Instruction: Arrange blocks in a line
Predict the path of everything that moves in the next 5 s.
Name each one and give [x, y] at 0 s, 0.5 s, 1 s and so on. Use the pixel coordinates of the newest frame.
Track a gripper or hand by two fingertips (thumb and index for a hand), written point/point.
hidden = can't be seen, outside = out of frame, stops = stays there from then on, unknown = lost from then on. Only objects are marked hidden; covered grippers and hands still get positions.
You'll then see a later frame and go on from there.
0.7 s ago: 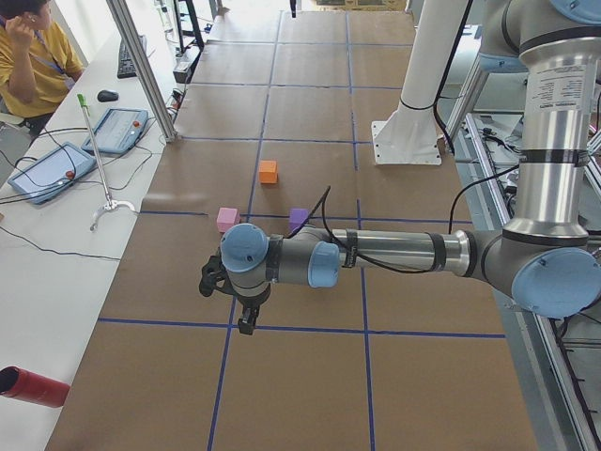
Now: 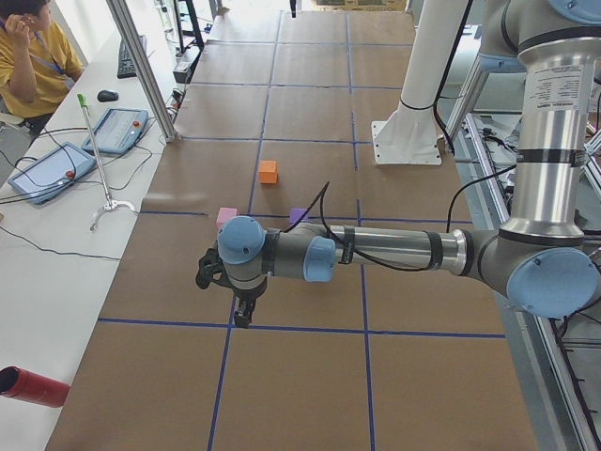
orange block: [269, 172] [269, 172] [269, 172] [269, 172] [269, 172] [269, 172] [269, 172] [266, 183] [262, 202] [261, 215] [262, 218]
left gripper: [241, 327]/[244, 320] [233, 284]/[237, 278] [228, 244]/[231, 238] [240, 217]/[243, 211] [253, 189]/[255, 183] [262, 176]/[263, 169] [266, 180]/[267, 172] [265, 193]/[266, 184] [261, 212]/[262, 204] [255, 224]/[256, 216] [247, 225]/[249, 217]
hand on the left: [28, 22]/[23, 16] [25, 21]/[20, 15] [24, 22]/[18, 16] [36, 35]/[34, 30] [48, 48]/[49, 45] [52, 57]/[55, 55] [45, 60]/[47, 59] [45, 62]/[48, 61] [51, 61]/[56, 62] [57, 64]/[64, 65] [65, 70]/[72, 71]

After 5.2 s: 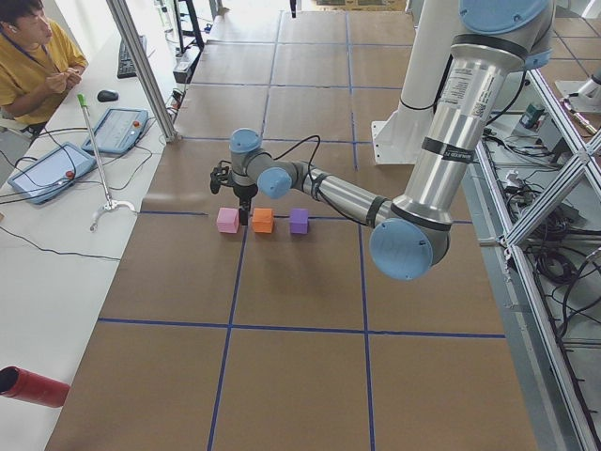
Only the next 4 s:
left gripper: [243, 225]/[245, 218] [235, 284]/[238, 277] [233, 324]/[237, 317] [240, 335]/[244, 327] [248, 345]/[251, 338] [245, 343]/[248, 336] [244, 341]/[247, 334] stops
hand on the left: [69, 73]/[76, 74] [68, 79]/[75, 81] [65, 81]/[71, 83] [59, 76]/[64, 75] [53, 72]/[57, 68] [53, 71]/[56, 67] [55, 70]/[59, 67] [58, 69]/[63, 67] [60, 69]/[65, 67]
hand on the right: [73, 69]/[69, 72] [64, 72]/[59, 75] [60, 76]/[54, 79] [62, 81]/[59, 85] [64, 85]/[63, 91] [65, 85]/[62, 89] [66, 76]/[63, 81] [67, 67]/[63, 71] [68, 62]/[64, 66]

